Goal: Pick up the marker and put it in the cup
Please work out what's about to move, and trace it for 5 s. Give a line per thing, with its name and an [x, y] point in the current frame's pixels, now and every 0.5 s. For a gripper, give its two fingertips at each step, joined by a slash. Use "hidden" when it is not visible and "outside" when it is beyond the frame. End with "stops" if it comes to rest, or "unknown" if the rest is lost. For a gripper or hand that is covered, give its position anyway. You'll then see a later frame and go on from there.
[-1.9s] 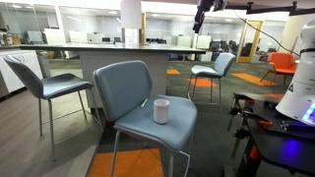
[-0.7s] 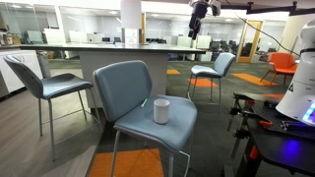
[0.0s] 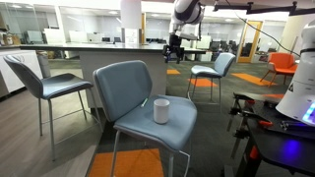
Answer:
gripper: [177, 64]/[166, 63] [160, 79]/[147, 76] [154, 90]/[142, 87] [155, 96]/[143, 93] [156, 101]/[144, 99] [154, 104]/[143, 102] [153, 105]/[141, 103] [150, 105]/[142, 105] [147, 105]/[146, 105] [147, 103]/[146, 103] [147, 100]/[142, 100]

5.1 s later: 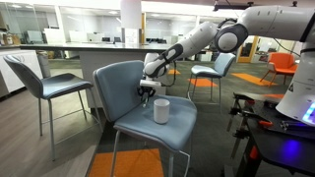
green and white marker: [146, 102] [146, 102] [146, 103] [147, 103] [144, 98] [143, 90] [151, 85] [159, 89] [162, 95] [163, 101] [162, 108]
gripper: [147, 101]/[142, 100] [151, 103]/[140, 102] [149, 104]/[143, 104] [147, 104]/[144, 104] [145, 100]/[142, 100] [142, 90]/[139, 90] [152, 86]/[149, 85] [161, 90]/[158, 89] [167, 97]/[163, 96] [166, 100]/[162, 99] [168, 100]/[159, 98]

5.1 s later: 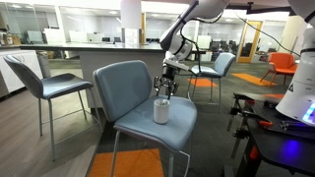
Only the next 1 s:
gripper: [168, 99]/[158, 96] [168, 86]/[153, 83] [171, 73]/[157, 72]

